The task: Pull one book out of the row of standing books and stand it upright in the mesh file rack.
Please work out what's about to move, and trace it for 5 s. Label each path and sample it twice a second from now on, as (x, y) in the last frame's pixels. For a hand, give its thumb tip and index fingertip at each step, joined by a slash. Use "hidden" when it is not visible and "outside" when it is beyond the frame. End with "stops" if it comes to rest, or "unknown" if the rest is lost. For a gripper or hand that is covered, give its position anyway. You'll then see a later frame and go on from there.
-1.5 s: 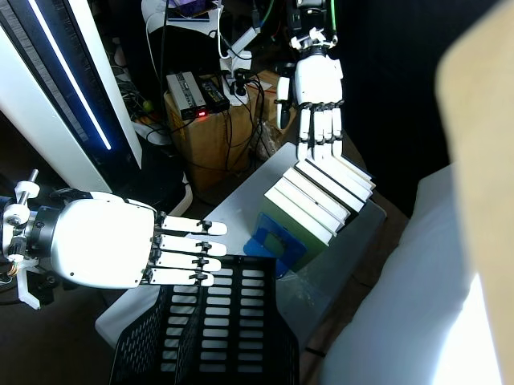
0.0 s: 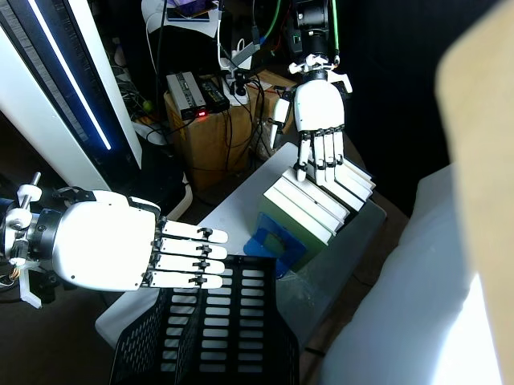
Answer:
beige hardcover book: (304, 207) (293, 199) (282, 192) (276, 188) (273, 185) stops
left robot hand: (169, 220)/(227, 237) (168, 221)/(226, 239) (167, 222)/(225, 242) (167, 223)/(224, 244) (167, 221)/(224, 242) (172, 212)/(227, 225) (214, 172)/(251, 169) (246, 138)/(279, 134) (255, 133)/(290, 125) (259, 135)/(297, 120) (253, 141)/(293, 133)
right robot hand: (272, 148)/(300, 180) (258, 136)/(280, 165) (243, 124)/(260, 151) (231, 116)/(246, 148) (225, 109)/(241, 144) (239, 102)/(261, 142) (291, 109)/(330, 137) (314, 108)/(361, 126) (323, 103)/(373, 118) (331, 99)/(384, 111) (334, 97)/(386, 107)

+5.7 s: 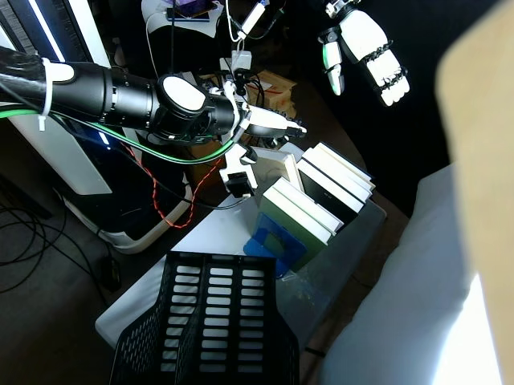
left robot hand: (254, 146)/(296, 129) (252, 151)/(292, 138) (249, 153)/(290, 143) (247, 154)/(288, 143) (243, 153)/(283, 144) (242, 147)/(281, 137) (242, 144)/(283, 134) (243, 145)/(284, 138) (247, 138)/(285, 130) (245, 134)/(282, 125) (245, 133)/(283, 124)
right robot hand: (338, 95)/(390, 105) (340, 96)/(391, 107) (340, 97)/(391, 108) (339, 98)/(390, 109) (339, 98)/(390, 109) (338, 98)/(389, 109) (335, 109)/(385, 123) (334, 125)/(382, 146) (336, 127)/(386, 150) (338, 125)/(387, 146) (338, 124)/(389, 144)

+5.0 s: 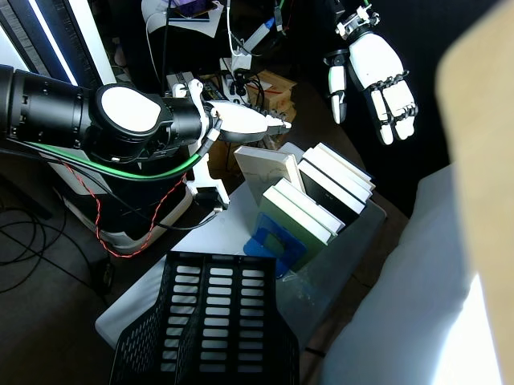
left robot hand: (245, 133)/(283, 124) (248, 135)/(286, 124) (250, 137)/(290, 125) (249, 142)/(289, 128) (243, 150)/(283, 137) stops
right robot hand: (338, 124)/(389, 144) (336, 123)/(388, 144) (335, 123)/(387, 143) (336, 121)/(388, 141) (338, 118)/(390, 137) (339, 115)/(391, 133) stops

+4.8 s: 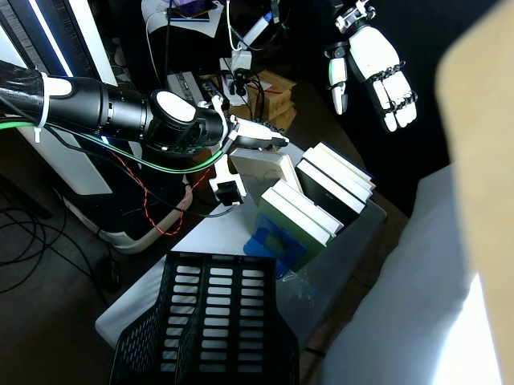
left robot hand: (243, 152)/(282, 141) (247, 146)/(287, 132) (251, 140)/(292, 124) (257, 141)/(299, 126) (262, 143)/(306, 130) (265, 152)/(310, 139) (266, 159)/(312, 147) (262, 158)/(305, 149) (257, 159)/(301, 151) (252, 161)/(296, 152) (245, 164)/(288, 153)
right robot hand: (340, 114)/(392, 132) (339, 114)/(392, 132) (339, 114)/(392, 132) (339, 114)/(391, 132) (339, 114)/(390, 132) (337, 117)/(387, 135) (335, 120)/(384, 139) (329, 125)/(377, 145) (331, 120)/(379, 139) (333, 116)/(381, 134) (333, 115)/(381, 133)

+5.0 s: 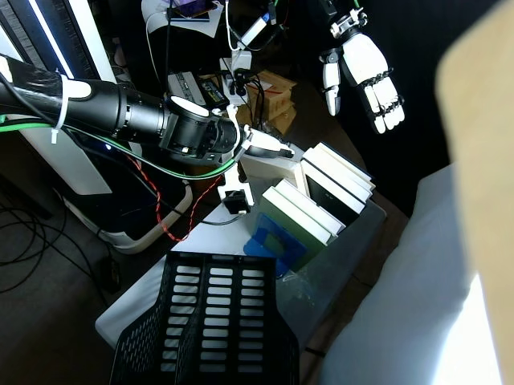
left robot hand: (245, 164)/(288, 153) (244, 166)/(288, 155) (243, 168)/(288, 157) (240, 172)/(282, 162) (241, 168)/(277, 160) (244, 171)/(278, 162) (247, 171)/(279, 162) (249, 171)/(280, 161) (251, 164)/(284, 158) (254, 166)/(285, 160) (258, 159)/(290, 153)
right robot hand: (333, 115)/(381, 133) (334, 115)/(381, 132) (334, 115)/(381, 132) (334, 115)/(381, 132) (337, 104)/(385, 119) (338, 100)/(386, 114) (338, 100)/(386, 114) (337, 100)/(385, 113) (338, 100)/(387, 114) (333, 106)/(381, 120) (334, 106)/(382, 121)

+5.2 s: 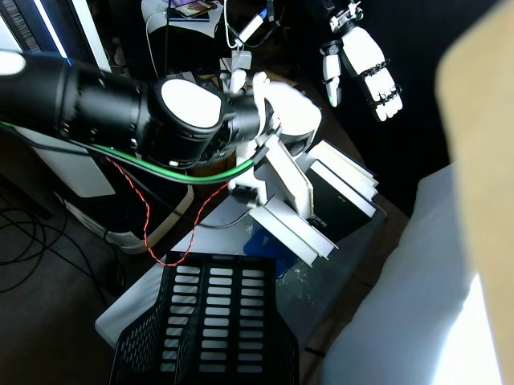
beige hardcover book: (284, 180) (290, 175) (293, 177) (294, 198) (292, 229) (289, 238) (289, 235) (282, 255) (278, 278) (282, 300) (281, 321)
left robot hand: (259, 156)/(292, 151) (267, 151)/(301, 149) (271, 151)/(311, 144) (270, 168)/(316, 162) (265, 195)/(317, 190) (264, 206)/(315, 198) (269, 210)/(314, 204) (267, 233)/(312, 228) (266, 257)/(310, 252) (266, 277)/(309, 271) (259, 298)/(302, 294)

